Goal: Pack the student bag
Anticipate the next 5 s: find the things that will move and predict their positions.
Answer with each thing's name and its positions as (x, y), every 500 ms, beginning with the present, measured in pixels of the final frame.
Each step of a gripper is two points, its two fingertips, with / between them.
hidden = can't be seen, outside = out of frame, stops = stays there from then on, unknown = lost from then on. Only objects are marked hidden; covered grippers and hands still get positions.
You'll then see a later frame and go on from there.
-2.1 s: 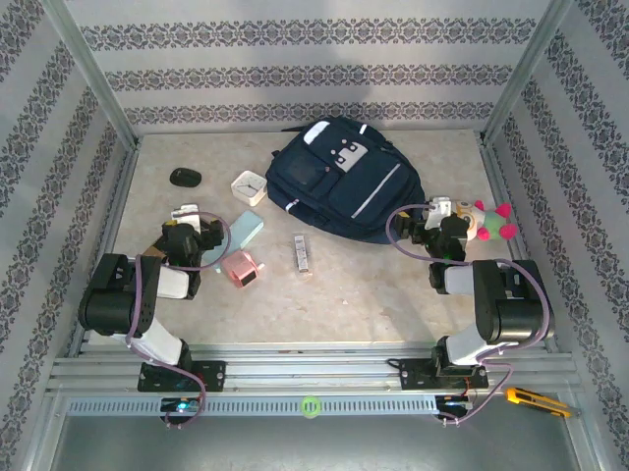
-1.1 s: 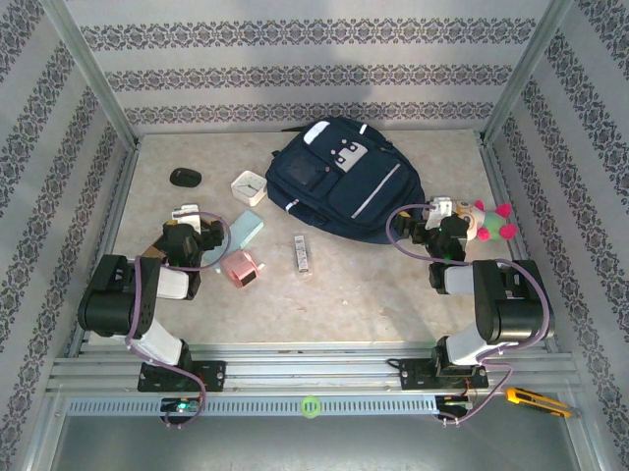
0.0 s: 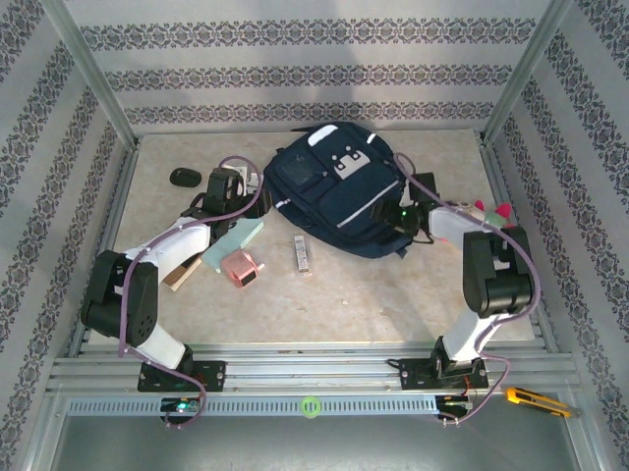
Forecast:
navy backpack: (339, 189) (338, 202) (335, 214) (328, 224) stops
slim white labelled box: (302, 254) (294, 259) (284, 264) (269, 268) stops
robot's left gripper: (246, 198)/(265, 198) (260, 204)/(277, 203) (278, 211)/(291, 210) (273, 215)/(286, 214) (296, 193)/(313, 205) (342, 245)/(345, 270) (351, 236)/(354, 267) (354, 241)/(356, 254) (347, 233)/(347, 233) (342, 224)/(342, 225) (342, 225)/(342, 225)
robot's right gripper: (376, 217)/(392, 224) (357, 222)/(382, 232) (378, 218)/(395, 225) (352, 250)/(368, 255) (394, 204)/(414, 212) (398, 213)/(418, 219) (396, 220)/(417, 227) (396, 223)/(418, 231) (402, 220)/(421, 216) (377, 234)/(386, 216) (357, 221)/(359, 201)

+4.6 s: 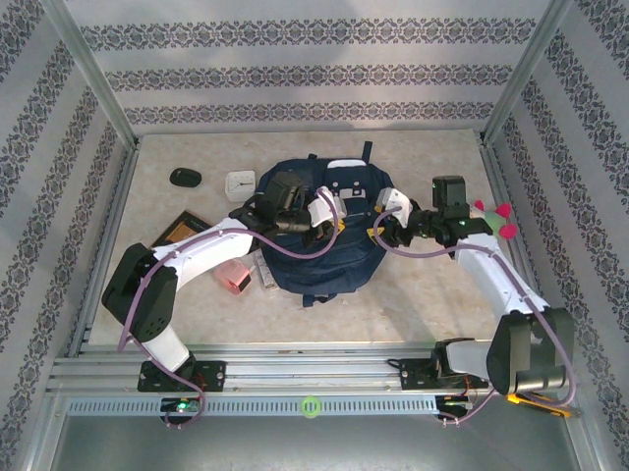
navy backpack: (324, 225) (325, 225) (325, 226) (324, 225) (321, 222) (318, 219) (318, 215) (318, 213) (318, 211) (316, 208) (311, 204)
robot's left gripper: (342, 226)/(342, 226) (342, 225)/(342, 225) (341, 222)/(341, 223) (340, 207)/(348, 229) (344, 224)/(344, 225) (334, 210)/(335, 211) (333, 200)/(333, 200) (333, 196)/(333, 197) (330, 189)/(330, 190) (322, 179)/(322, 180) (317, 177)/(318, 178)
robot's right gripper: (369, 231)/(376, 211) (356, 222)/(358, 203) (355, 221)/(355, 220) (354, 221)/(354, 221) (370, 215)/(371, 203) (389, 232)/(394, 219) (388, 232)/(392, 221) (382, 223)/(384, 215) (384, 212)/(384, 212) (385, 209)/(385, 209) (376, 216)/(376, 216)

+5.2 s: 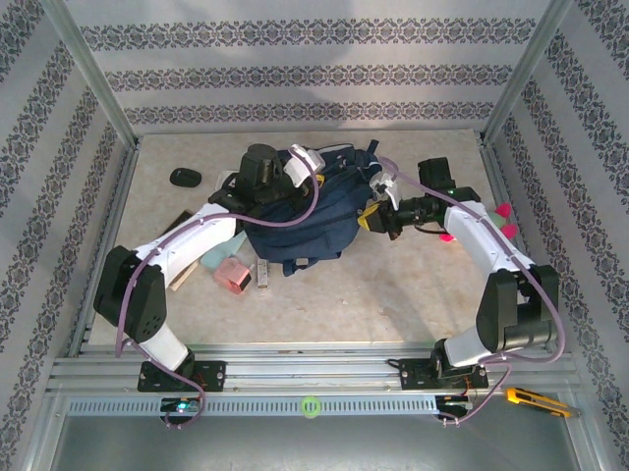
navy backpack: (309, 203) (310, 201) (315, 201) (321, 201) (326, 200) (332, 194) (337, 188) (339, 192) (342, 193) stops
robot's left gripper: (320, 176)/(321, 177) (328, 174)/(328, 174) (346, 173)/(349, 175) (301, 165)/(324, 191) (311, 209)/(316, 240) (314, 217)/(314, 217) (322, 195)/(322, 195) (331, 199)/(331, 199) (327, 200)/(327, 200) (327, 200)/(330, 205) (299, 212)/(312, 221)
robot's right gripper: (360, 221)/(360, 221) (358, 219)/(358, 219) (345, 239)/(345, 239) (363, 235)/(363, 236) (363, 238)/(363, 238) (364, 236)/(364, 236) (351, 234)/(352, 234) (340, 231)/(352, 237) (365, 226)/(375, 242) (355, 205)/(356, 207) (346, 203)/(346, 204)

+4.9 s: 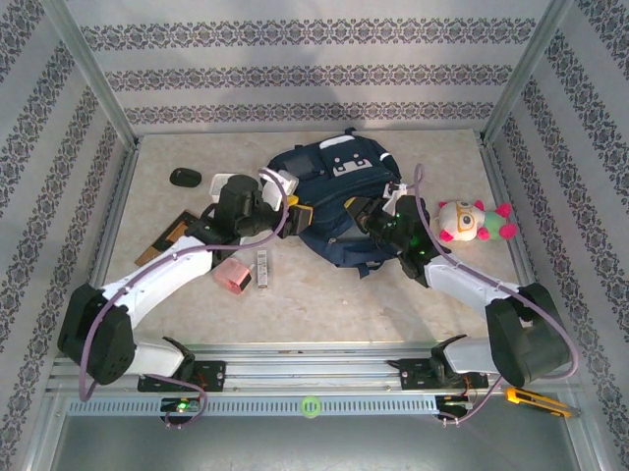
navy backpack: (340, 197) (338, 198) (337, 199) (339, 211) (345, 216) (344, 211) stops
robot's left gripper: (298, 201)/(311, 211) (316, 246)/(328, 252) (326, 245)/(326, 245) (283, 227)/(283, 227) (271, 201)/(287, 204) (243, 211)/(265, 212) (181, 219)/(207, 207) (159, 221)/(187, 211) (155, 229)/(182, 218) (158, 242)/(183, 230) (155, 248)/(180, 235)
robot's right gripper: (346, 203)/(347, 205) (344, 202)/(344, 203) (343, 201)/(344, 202) (351, 194)/(351, 195) (351, 189)/(352, 190) (342, 204)/(342, 205) (345, 245)/(357, 257) (324, 269)/(342, 276) (244, 270)/(263, 268) (202, 269)/(220, 270) (182, 277)/(201, 283)

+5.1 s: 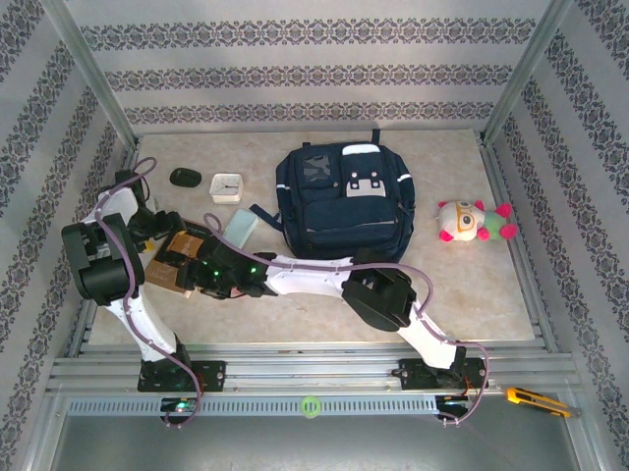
black and orange book: (179, 257) (179, 258) (182, 259) (183, 261) (196, 258) (208, 255) (209, 254) (212, 251) (213, 247) (196, 234) (200, 185)
light blue pencil case: (232, 239) (232, 239) (233, 239) (234, 239) (240, 233) (245, 229) stops
pink pencil sharpener: (239, 281) hidden hidden (253, 275) (262, 275) (277, 276) (279, 278) (281, 279) stops
robot's left gripper: (155, 247)/(180, 234) (157, 250)/(181, 238) (160, 262)/(185, 247) (151, 267)/(175, 250) (161, 271)/(181, 255) (177, 263)/(199, 247) (183, 274)/(200, 260) (188, 263)/(203, 249) (196, 260)/(208, 248) (194, 254)/(197, 252) (186, 207)/(189, 206)
robot's right gripper: (182, 280)/(200, 286) (178, 277)/(196, 283) (199, 280)/(219, 285) (186, 270)/(204, 276) (198, 269)/(215, 274) (227, 259)/(244, 264) (230, 262)/(238, 264) (233, 260)/(237, 261) (234, 259)/(237, 260) (232, 258)/(242, 261) (238, 223)/(255, 224)

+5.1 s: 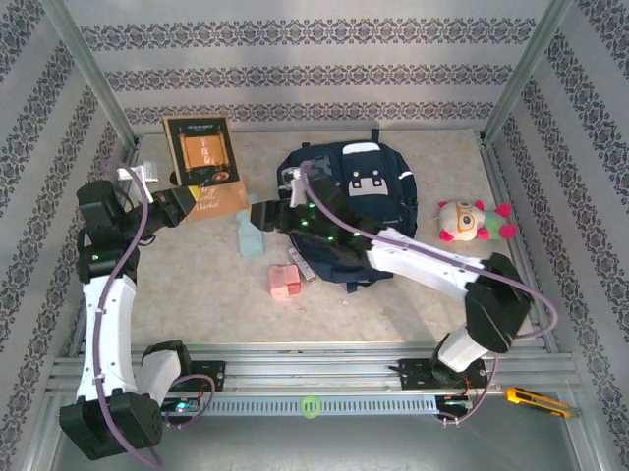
black and orange book: (206, 167) (250, 165) (278, 167) (286, 171) (295, 184) (308, 208) (327, 197) (346, 186) (372, 187) (405, 200) (437, 213)
robot's left gripper: (195, 191)/(197, 191) (231, 191)/(231, 193) (257, 191)/(256, 193) (261, 192)/(261, 195) (253, 190)/(261, 214) (263, 203)/(271, 233) (277, 212)/(278, 216) (280, 191)/(282, 203) (315, 197)/(326, 222) (345, 214)/(351, 240) (346, 216)/(346, 216)
robot's right gripper: (250, 210)/(269, 208) (285, 194)/(303, 179) (294, 194)/(302, 177) (299, 195)/(298, 187) (318, 196)/(319, 194) (319, 228)/(319, 224) (331, 227)/(331, 211) (340, 221)/(340, 217) (410, 199)/(413, 199) (425, 217)/(427, 218) (438, 223)/(440, 225)

